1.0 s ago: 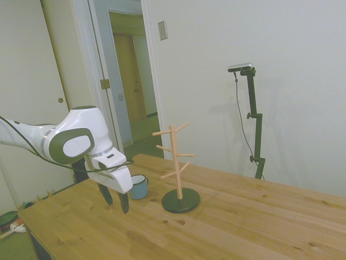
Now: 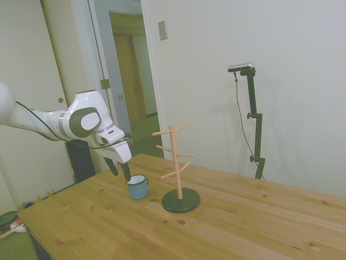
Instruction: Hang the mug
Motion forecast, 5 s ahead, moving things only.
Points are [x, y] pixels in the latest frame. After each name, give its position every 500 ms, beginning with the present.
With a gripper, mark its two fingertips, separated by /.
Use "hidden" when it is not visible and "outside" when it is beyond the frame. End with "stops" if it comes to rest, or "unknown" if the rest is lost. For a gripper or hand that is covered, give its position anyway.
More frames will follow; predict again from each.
blue mug: [137, 187] [137, 187] [137, 187] [137, 187] [137, 187] [137, 187] [137, 187] [137, 188] [143, 174] [141, 163] [142, 152]
gripper: [128, 180]/[116, 175] [131, 174]/[120, 170] [133, 177]/[123, 173] [133, 180]/[122, 177] [134, 182]/[124, 179] [135, 182]/[127, 180] [134, 184]/[130, 183] [132, 184]/[132, 184] [137, 170]/[137, 170] [134, 160]/[134, 160] [135, 148]/[135, 148]

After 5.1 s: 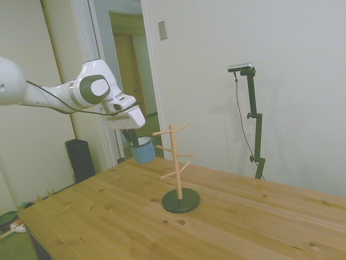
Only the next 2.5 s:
blue mug: [143, 150] [146, 147] [151, 150] [155, 153] [159, 158] [161, 162]
gripper: [136, 147]/[136, 147] [140, 144]/[140, 144] [143, 145]/[143, 145] [150, 149]/[150, 149] [149, 149]/[147, 149] [131, 163]/[123, 161]

